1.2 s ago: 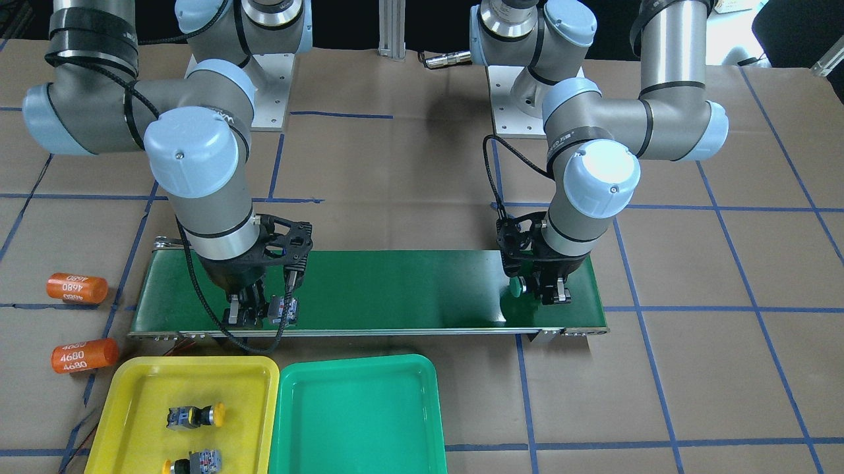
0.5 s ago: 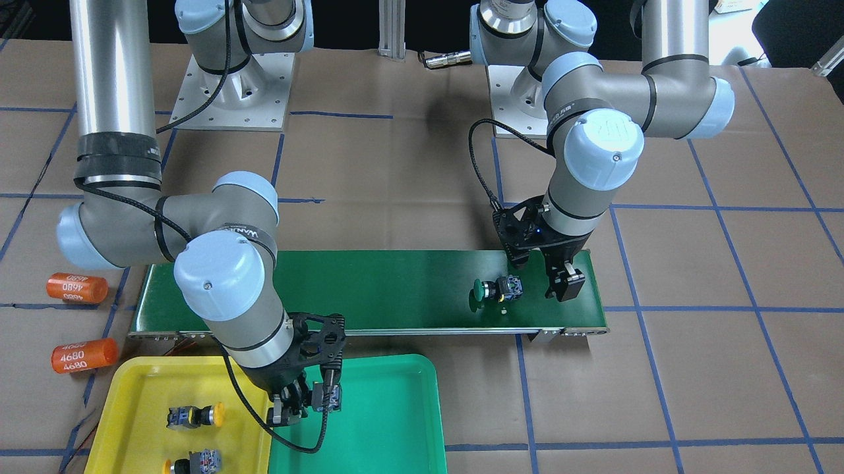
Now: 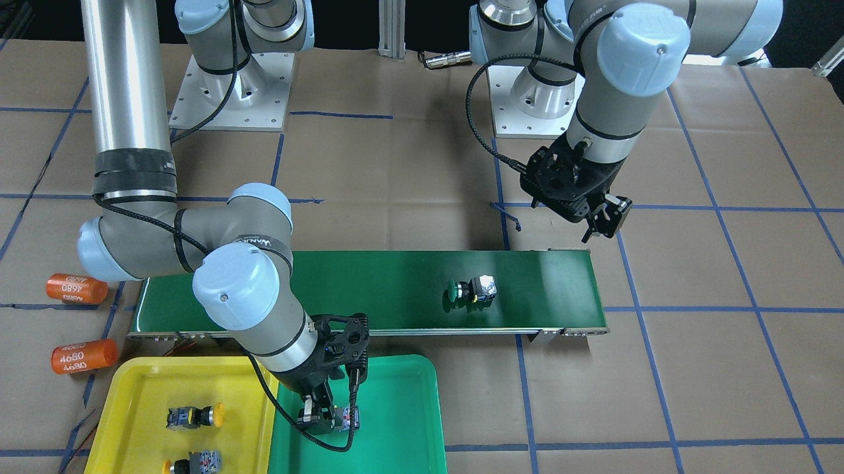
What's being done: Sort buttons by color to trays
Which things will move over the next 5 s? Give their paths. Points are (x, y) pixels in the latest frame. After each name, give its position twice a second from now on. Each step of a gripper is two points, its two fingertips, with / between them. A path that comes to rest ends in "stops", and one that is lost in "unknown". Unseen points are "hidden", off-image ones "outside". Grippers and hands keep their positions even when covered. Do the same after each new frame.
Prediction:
green push button: (473, 291) (455, 290) (426, 289) (393, 289) (361, 289) (336, 290) (310, 291) (273, 292) (253, 319) (283, 417) (308, 443)
robot's left gripper: (583, 235)/(537, 204) (602, 184)/(542, 169) (601, 163)/(540, 160) (594, 157)/(534, 154) stops
robot's right gripper: (337, 376)/(334, 419) (324, 286)/(316, 342) (363, 236)/(353, 288) (382, 251)/(377, 298) (352, 263)/(351, 308) (327, 264)/(324, 308) (303, 284)/(301, 301) (259, 281)/(256, 298) (234, 303)/(229, 322) (265, 403)/(261, 425) (315, 459)/outside

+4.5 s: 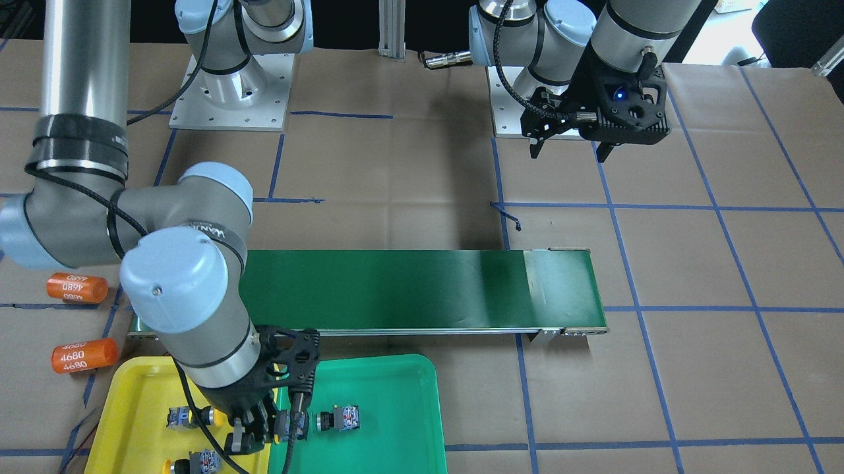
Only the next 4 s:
green push button: (285, 424) (310, 445) (334, 465) (343, 473) stops
robot's right gripper: (269, 410)/(264, 433) (318, 458)/outside (316, 398)/(298, 463) (290, 288)/(241, 342) (252, 201)/(181, 223) (223, 144)/(148, 151) (231, 127)/(161, 127) (233, 155)/(162, 155) (232, 158)/(161, 158)

